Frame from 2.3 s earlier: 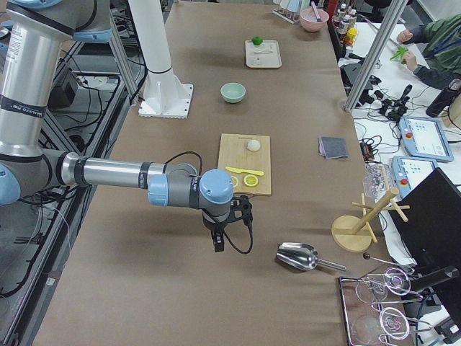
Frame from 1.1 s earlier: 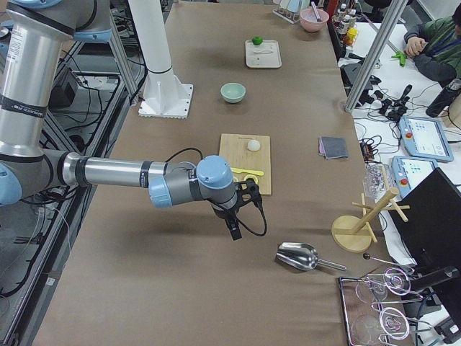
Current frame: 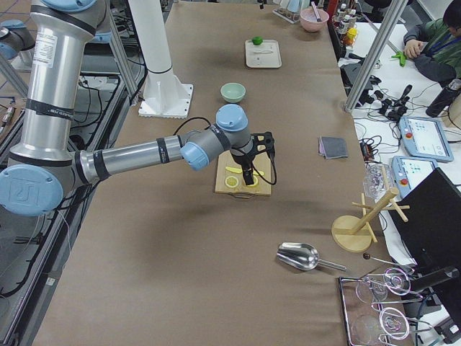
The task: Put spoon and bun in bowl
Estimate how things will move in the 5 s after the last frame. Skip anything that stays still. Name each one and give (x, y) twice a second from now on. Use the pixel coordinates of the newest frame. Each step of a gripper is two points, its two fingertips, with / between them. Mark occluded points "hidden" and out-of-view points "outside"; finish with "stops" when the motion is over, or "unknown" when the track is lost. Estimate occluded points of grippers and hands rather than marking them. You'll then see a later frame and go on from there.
white spoon: (263, 52) (263, 52) (263, 52) (263, 52) (263, 52) (263, 52) (263, 51) (263, 50) (260, 54) (251, 68) (244, 78)
robot's left gripper: (265, 3)/(262, 8) (265, 16)/(263, 21) (267, 31)/(267, 37) (269, 42)/(268, 48) (267, 47)/(267, 52) (266, 48)/(266, 52) (266, 50)/(266, 52) (267, 50)/(267, 51) (265, 52)/(265, 53) (256, 67)/(256, 68) (246, 82)/(246, 83)
robot's right gripper: (249, 162)/(251, 183) (252, 150)/(251, 168) (251, 147)/(250, 164) (251, 147)/(250, 164) (251, 147)/(250, 164) (251, 147)/(250, 164) (251, 147)/(250, 164) (251, 147)/(250, 164) (251, 147)/(249, 164) (251, 143)/(248, 159) (249, 140)/(246, 156)

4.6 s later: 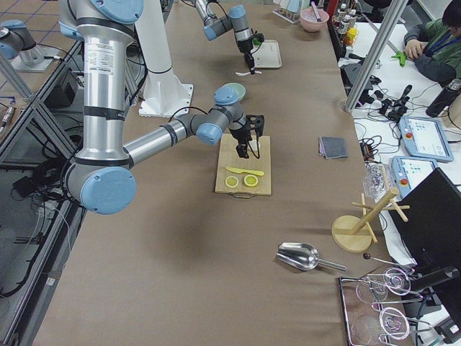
white spoon: (248, 74) (243, 79) (237, 85) (238, 88) (240, 89) stops
white round bun: (254, 145) (254, 145) (254, 145) (254, 145) (254, 145) (254, 145) (254, 145) (254, 145) (254, 144) (246, 124) (239, 105)
robot's left gripper: (252, 73)/(253, 74) (244, 83)/(245, 84) (239, 86)/(240, 87) (238, 86)/(239, 88) (243, 69)/(243, 75) (256, 40)/(253, 46) (258, 30)/(255, 36) stops
robot's right gripper: (250, 142)/(247, 158) (249, 140)/(246, 156) (249, 139)/(246, 155) (249, 139)/(246, 155) (249, 136)/(246, 152) (247, 133)/(245, 146) (250, 137)/(249, 147) (253, 141)/(252, 149) (254, 143)/(254, 146) (255, 127)/(255, 129) (243, 100)/(243, 102)

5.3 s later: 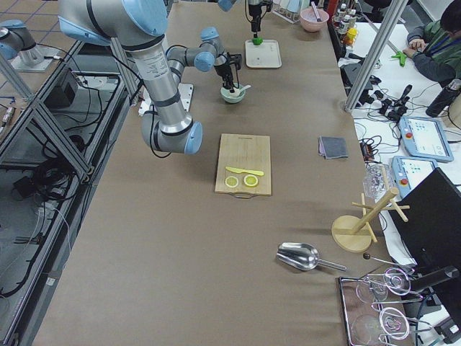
robot's left gripper: (259, 31)/(256, 37) (259, 31)/(256, 37) (259, 31)/(256, 38) (258, 30)/(255, 36) (262, 14)/(258, 21) outside outside stops
robot's right gripper: (233, 91)/(233, 93) (228, 88)/(228, 89) (228, 80)/(226, 88) (235, 76)/(233, 88) (250, 98)/(251, 110) (259, 122)/(264, 135) (255, 176)/(263, 195) (235, 236)/(239, 263) (217, 239)/(217, 269) (221, 224)/(219, 252) (229, 234)/(229, 260)

